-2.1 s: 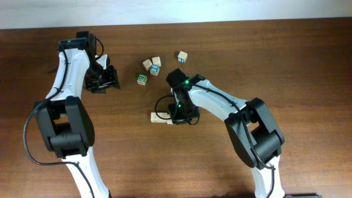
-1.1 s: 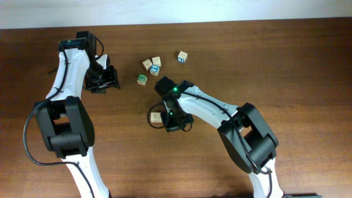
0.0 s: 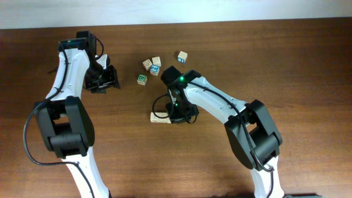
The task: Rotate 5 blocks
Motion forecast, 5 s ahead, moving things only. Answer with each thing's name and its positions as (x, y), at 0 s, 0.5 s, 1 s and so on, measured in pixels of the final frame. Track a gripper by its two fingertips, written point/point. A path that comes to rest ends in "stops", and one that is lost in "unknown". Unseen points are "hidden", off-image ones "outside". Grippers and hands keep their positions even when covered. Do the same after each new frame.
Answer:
robot's right gripper: (178, 122)/(178, 122) (169, 126)/(169, 126) (169, 125)/(169, 125) (170, 124)/(170, 124) (174, 102)/(174, 102) (170, 109)/(170, 109) (166, 110)/(166, 110) (171, 109)/(172, 109) (179, 128)/(180, 128) (180, 122)/(181, 122) (178, 120)/(178, 120)

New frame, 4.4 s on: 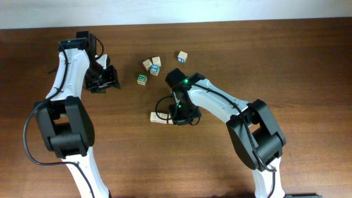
green N block: hidden hidden hidden hidden hidden (203, 98) (203, 98) (203, 98) (203, 98) (203, 98) (196, 106)
robot's left gripper: (107, 91)/(120, 87) (107, 91)/(120, 87) (107, 91)/(120, 87) (107, 89)/(119, 86) (107, 89)/(119, 86) (107, 90)/(119, 86) (91, 90)/(102, 85) stops
robot's right gripper: (179, 124)/(180, 124) (180, 120)/(180, 120) (175, 119)/(175, 119) (154, 102)/(155, 102) (151, 111)/(152, 111) (149, 114)/(151, 113) (136, 119)/(137, 118) (143, 122)/(145, 121) (143, 104)/(145, 103) (199, 86)/(209, 85) (196, 100)/(201, 99)

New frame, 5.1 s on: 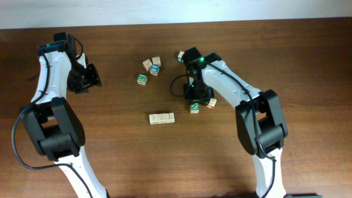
green N block: (195, 108) (182, 114) (182, 116) (183, 117) (183, 118) (180, 119) (178, 118) hidden hidden hidden (178, 117)
robot's right gripper: (191, 103)/(196, 103) (176, 110)/(186, 109) (188, 108)/(190, 107) (180, 109)/(183, 109) (190, 114)/(193, 113) (184, 121)/(186, 121) (188, 131)/(188, 131) (180, 130)/(180, 130) (182, 132)/(182, 132) (201, 89)/(211, 90) (207, 102)/(216, 103)

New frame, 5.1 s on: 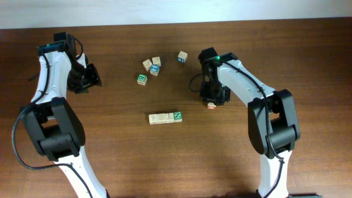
red-lettered wooden block: (212, 104) (193, 113) (191, 114) (190, 115) (186, 116) stops
robot's left gripper: (89, 90)/(101, 85) (89, 90)/(101, 85) (89, 90)/(100, 85) (88, 89)/(99, 84) (88, 89)/(99, 84) (89, 89)/(99, 85) (93, 75)/(94, 74) (99, 81)/(99, 81) (135, 112)/(135, 112) (142, 116)/(142, 116) (143, 118)/(143, 118)
robot's right gripper: (209, 103)/(215, 104) (189, 114)/(194, 114) (199, 106)/(201, 106) (196, 116)/(197, 116) (192, 117)/(193, 117) (191, 119)/(192, 118) (218, 79)/(220, 80) (225, 89)/(226, 89) (209, 101)/(209, 101) (201, 109)/(202, 109) (199, 110)/(200, 110)

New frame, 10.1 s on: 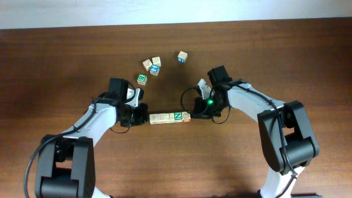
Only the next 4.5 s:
plain wooden block 1: (154, 119) (152, 119) (151, 119) (147, 119) (145, 119) (147, 119) (148, 120) stops
plain wooden block 2: (162, 118) (160, 118) (159, 118) (156, 118) (151, 117) stops
plain wooden block 3: (170, 118) (168, 118) (167, 118) (163, 118) (158, 115) (156, 115) (153, 115) stops
green N block: (178, 117) (177, 117) (175, 118) (172, 118) (166, 113) (161, 113) (156, 112) (151, 112) stops
red-lettered wooden block: (186, 117) (185, 117) (184, 117) (180, 118) (174, 112) (166, 111) (158, 109) (150, 108) stops
robot's left gripper: (149, 118)/(149, 118) (148, 118)/(148, 118) (147, 118)/(147, 118) (144, 118)/(144, 118) (141, 119)/(141, 119) (139, 119)/(139, 119) (138, 120)/(138, 120) (145, 119)/(145, 119) (130, 118)/(130, 118) (130, 118)/(130, 118)
robot's right gripper: (191, 117)/(191, 117) (190, 117)/(190, 117) (189, 117)/(189, 117) (185, 118)/(185, 118) (178, 111)/(178, 111) (171, 108)/(171, 108) (158, 108)/(158, 108) (149, 109)/(149, 109) stops

